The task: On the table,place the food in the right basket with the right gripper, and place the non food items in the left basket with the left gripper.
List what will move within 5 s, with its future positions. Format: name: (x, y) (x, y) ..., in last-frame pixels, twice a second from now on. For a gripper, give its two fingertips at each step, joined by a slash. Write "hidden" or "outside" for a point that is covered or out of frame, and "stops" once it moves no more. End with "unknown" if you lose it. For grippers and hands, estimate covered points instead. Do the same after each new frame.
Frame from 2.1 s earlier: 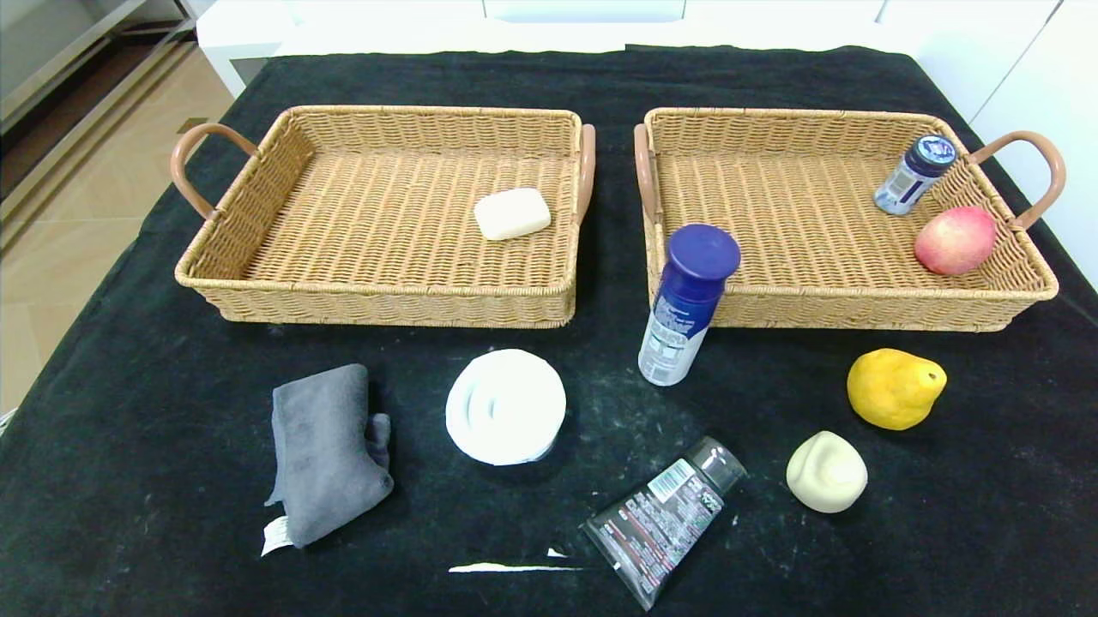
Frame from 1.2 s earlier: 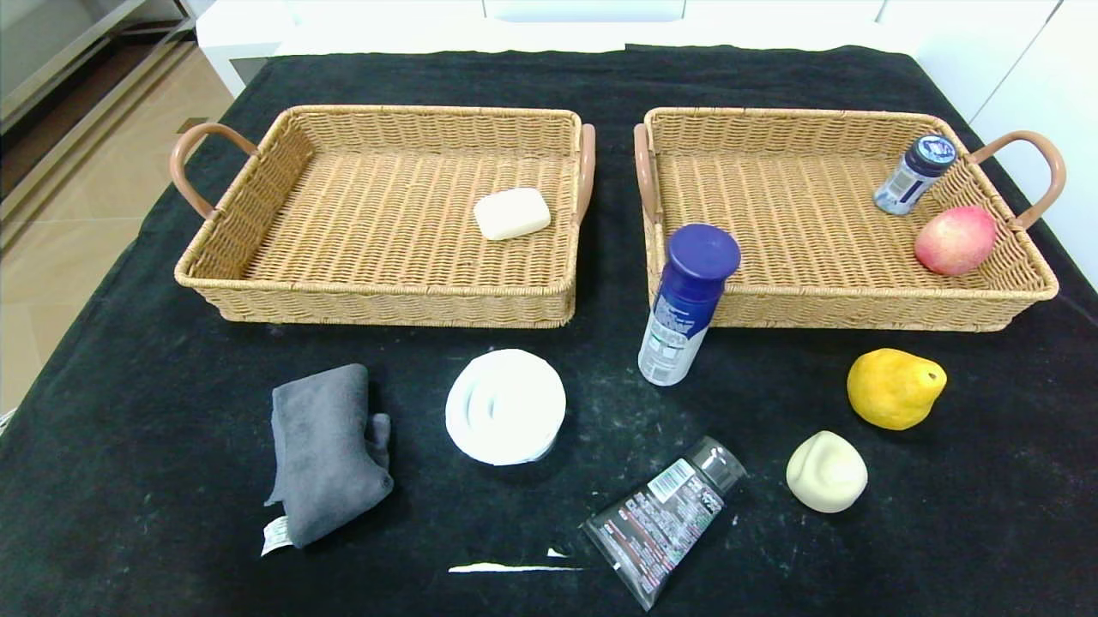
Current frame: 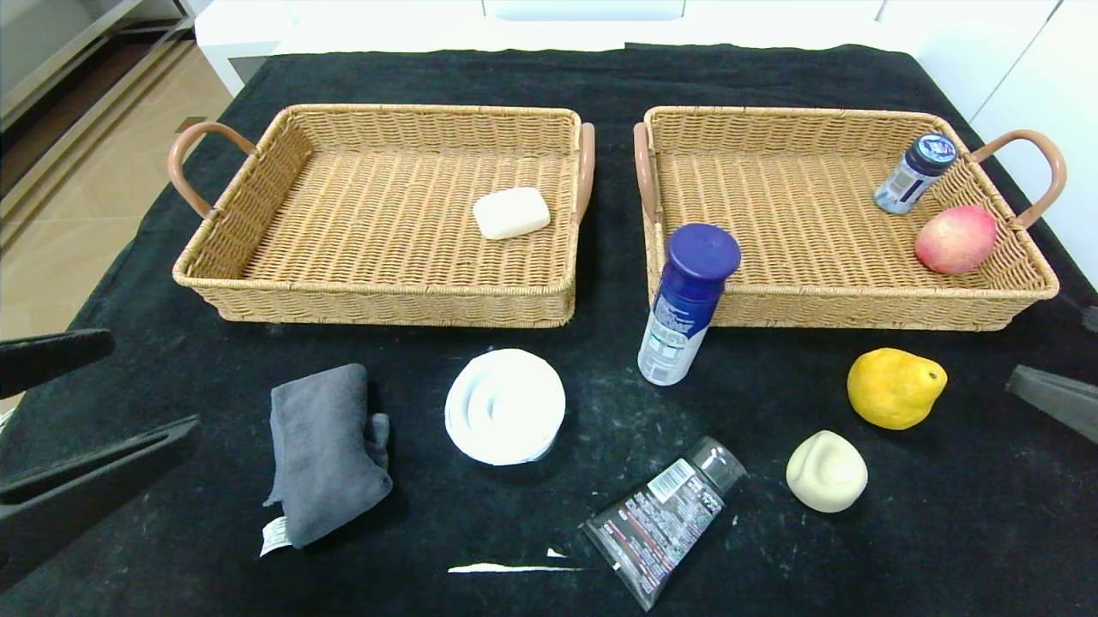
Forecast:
left gripper: (113, 339)/(199, 423) (241, 321)/(324, 413) (280, 307)/(362, 394) (301, 317)/(383, 405) (302, 319)/(386, 407) (304, 324)/(388, 410) stops
right gripper: (1010, 377)/(1084, 315) (936, 381)/(1001, 320) (878, 392)/(940, 329) (830, 392)/(895, 332) (782, 395)/(857, 337) (719, 388)/(802, 332) (674, 368)/(758, 317) (653, 342)/(739, 296) (637, 324)/(725, 282) (628, 319)/(718, 279) (620, 315)/(712, 277)

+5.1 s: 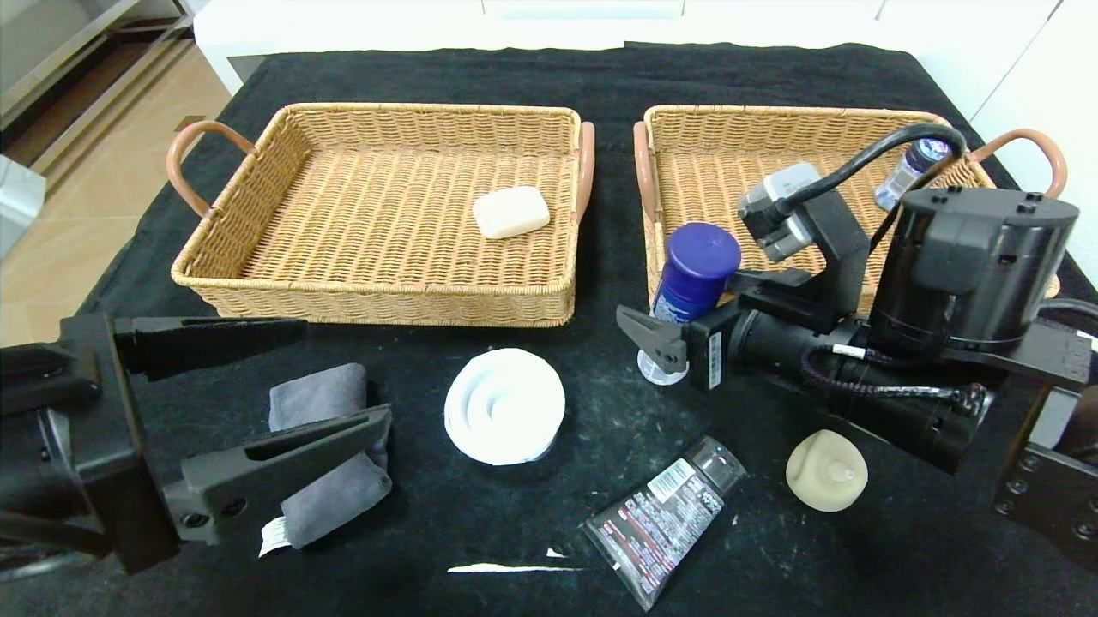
blue and white bottle: (686, 303) (686, 304) (684, 304) (682, 302) (681, 277) (718, 207) (756, 138) (786, 102) (801, 110) (798, 118) (796, 124)
right gripper: (618, 314)/(710, 276) (617, 312)/(706, 276) (626, 307)/(705, 278) (631, 300)/(702, 276) (628, 273)/(701, 253) (666, 203)/(737, 182) (704, 132)/(773, 111) (739, 94)/(802, 76) (762, 99)/(815, 86) (762, 107)/(815, 94) (756, 113)/(820, 91)

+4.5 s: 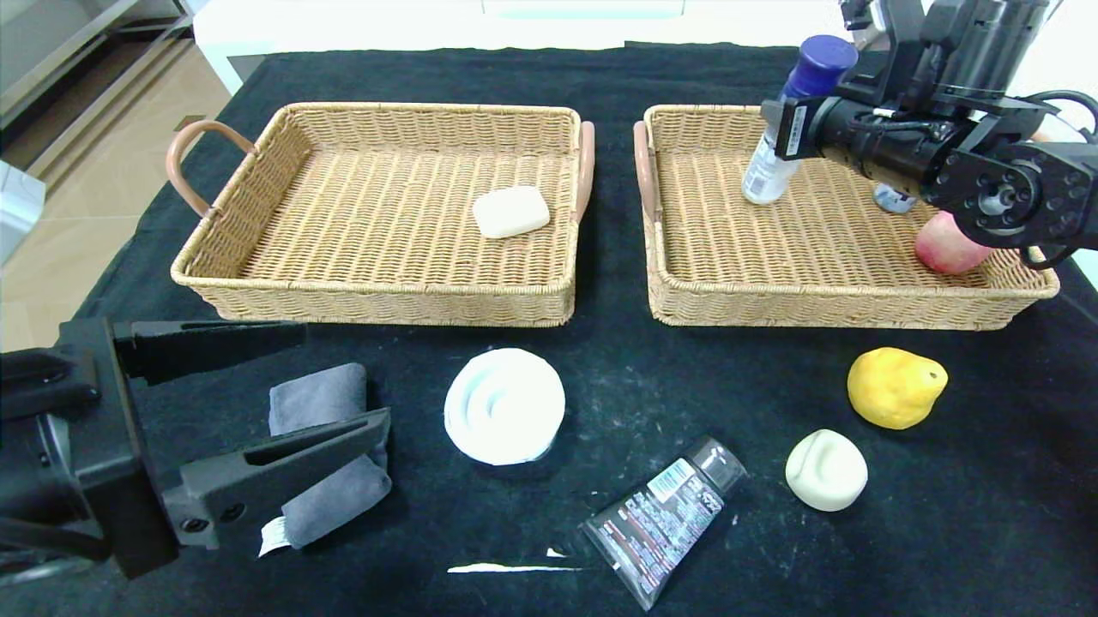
left gripper: (305, 329)/(391, 416) (307, 330)/(392, 416) (309, 331)/(393, 416) (307, 330)/(392, 416) (301, 327)/(387, 414) (293, 321)/(378, 411) stops
right gripper: (762, 108)/(815, 94) (756, 113)/(820, 91) (748, 122)/(821, 94) (740, 140)/(814, 110) (756, 147)/(823, 121) (806, 179)/(851, 163) (863, 229)/(894, 215) (887, 291)/(908, 275) (889, 336)/(905, 318) (876, 367)/(895, 355) (842, 374)/(875, 378)

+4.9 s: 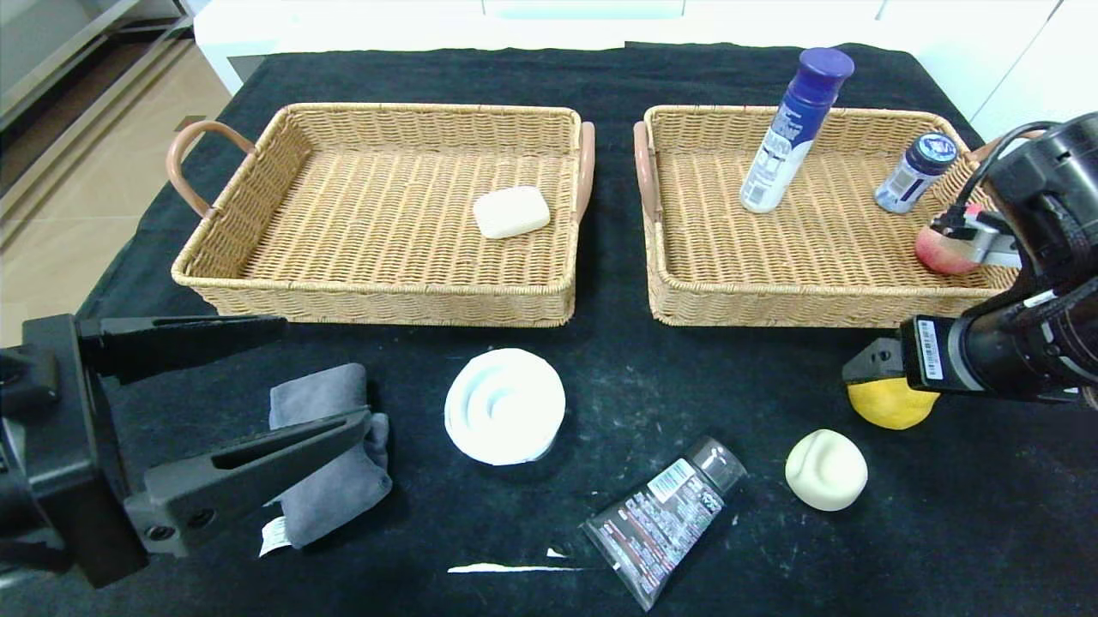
yellow pear: (894, 389) (891, 388) (889, 388) (887, 388) (889, 389) (895, 389) (915, 374) (928, 324) (924, 268) (921, 212) (910, 198)
right gripper: (842, 374)/(875, 377) (841, 378)/(877, 381) (840, 383)/(879, 385) (840, 386)/(880, 388) (841, 388)/(881, 391) (846, 387)/(885, 391) (865, 374)/(902, 376) (877, 324)/(913, 325) (876, 269)/(910, 271) (875, 214)/(908, 217) (871, 199)/(902, 203)

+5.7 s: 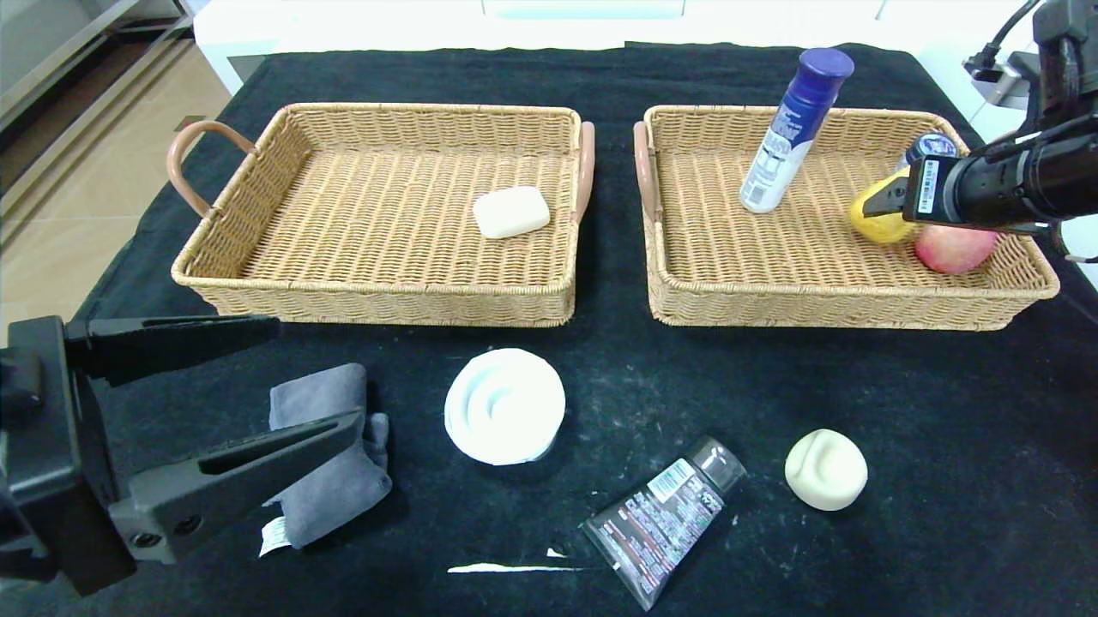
yellow pear: (890, 209) (830, 177) (810, 166) stops
right gripper: (863, 206)/(890, 211) (860, 213)/(887, 221) (865, 221)/(889, 230) (859, 288)/(880, 291) (853, 355)/(871, 353) (820, 406)/(849, 406) (793, 444)/(834, 446) (777, 450)/(840, 457) (763, 454)/(852, 466) (769, 463)/(861, 473) (795, 470)/(859, 475)

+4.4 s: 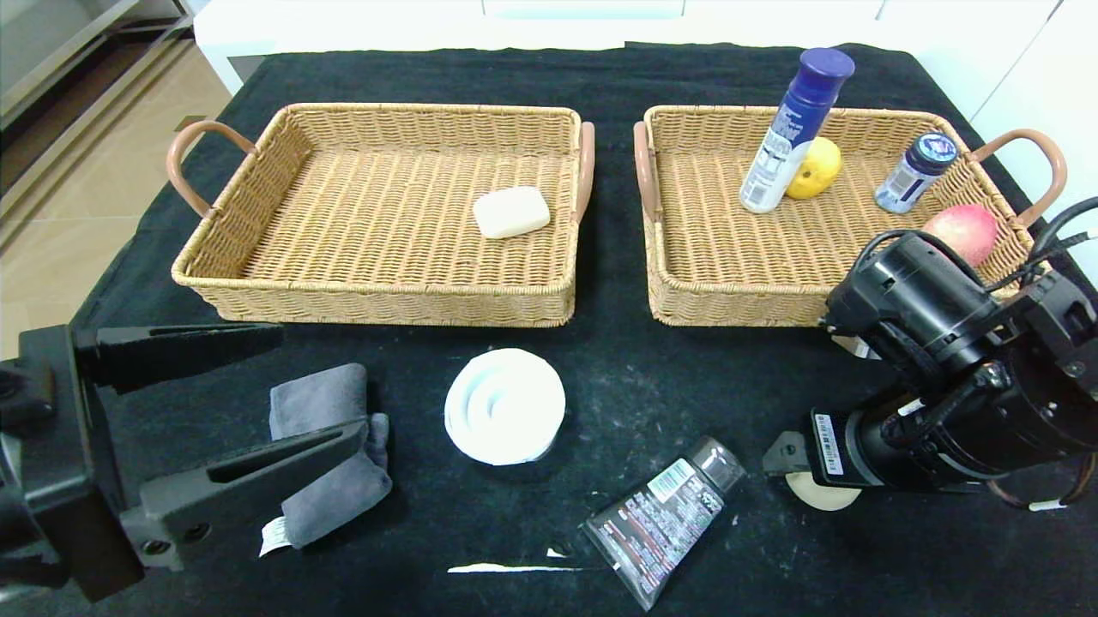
cream-colored bun: (827, 471) (829, 473) (831, 475) (833, 477) (838, 468) (849, 431) (870, 377) (907, 296) (920, 235) (908, 210) (894, 226)
right gripper: (763, 461)/(861, 473) (792, 469)/(860, 475) (799, 471)/(858, 476) (804, 472)/(857, 478) (812, 464)/(859, 469) (824, 430)/(869, 434) (845, 377)/(887, 379) (881, 297)/(918, 297) (897, 237)/(931, 238) (886, 210)/(923, 214) (866, 214)/(914, 223)

